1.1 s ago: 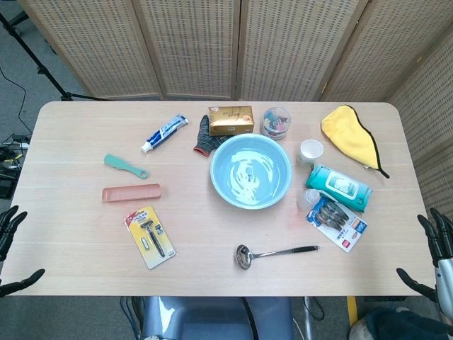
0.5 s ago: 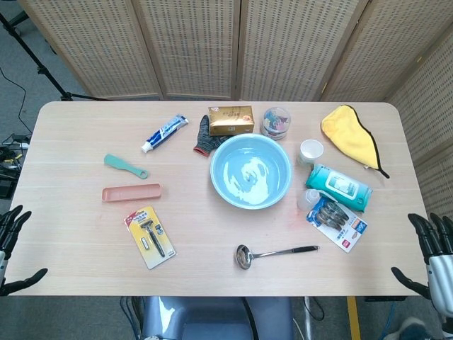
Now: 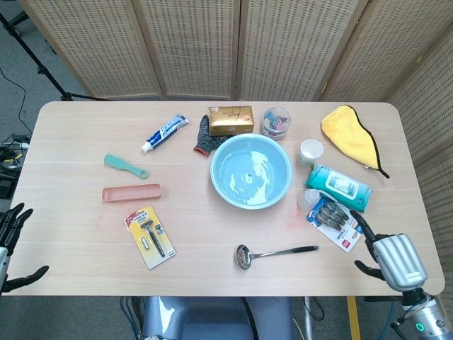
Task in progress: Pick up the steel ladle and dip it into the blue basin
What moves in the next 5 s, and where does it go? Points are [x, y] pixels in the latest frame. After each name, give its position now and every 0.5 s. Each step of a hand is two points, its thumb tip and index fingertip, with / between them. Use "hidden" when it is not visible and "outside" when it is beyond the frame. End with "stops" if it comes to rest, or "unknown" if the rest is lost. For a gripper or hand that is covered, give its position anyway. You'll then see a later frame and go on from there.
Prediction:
steel ladle with black handle: [270, 254] [270, 254] [270, 254] [270, 254] [270, 254] [270, 254] [270, 254] [270, 254] [268, 255] [264, 241] [262, 213]
right robot hand: [355, 262]/[351, 211] [310, 265]/[301, 237] [305, 257]/[298, 240] [302, 257]/[297, 242] [303, 256]/[299, 243] [302, 256]/[298, 244] [301, 255]/[298, 246] [300, 253]/[298, 248] [299, 250]/[296, 245] [297, 235]/[294, 228] [297, 206]/[294, 199]

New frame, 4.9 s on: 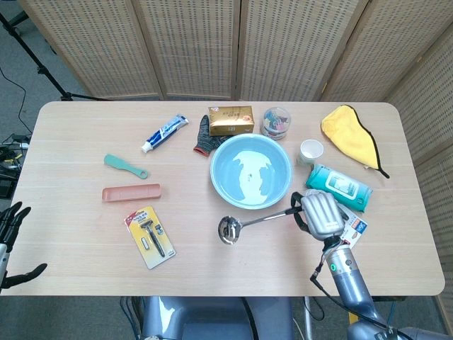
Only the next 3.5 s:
steel ladle with black handle: [260, 220] [270, 162] [281, 156] [280, 156] [276, 165] [274, 173] [274, 177] [271, 174]
left robot hand: [46, 265]/[30, 208] [46, 261]/[29, 205] [47, 256]/[32, 201] stops
right robot hand: [295, 213]/[293, 206] [306, 161]/[304, 153] [306, 155]/[306, 147] [302, 153]/[302, 146] [296, 163]/[297, 155] [297, 173]/[298, 166] [301, 174]/[302, 167] [301, 169]/[301, 162]

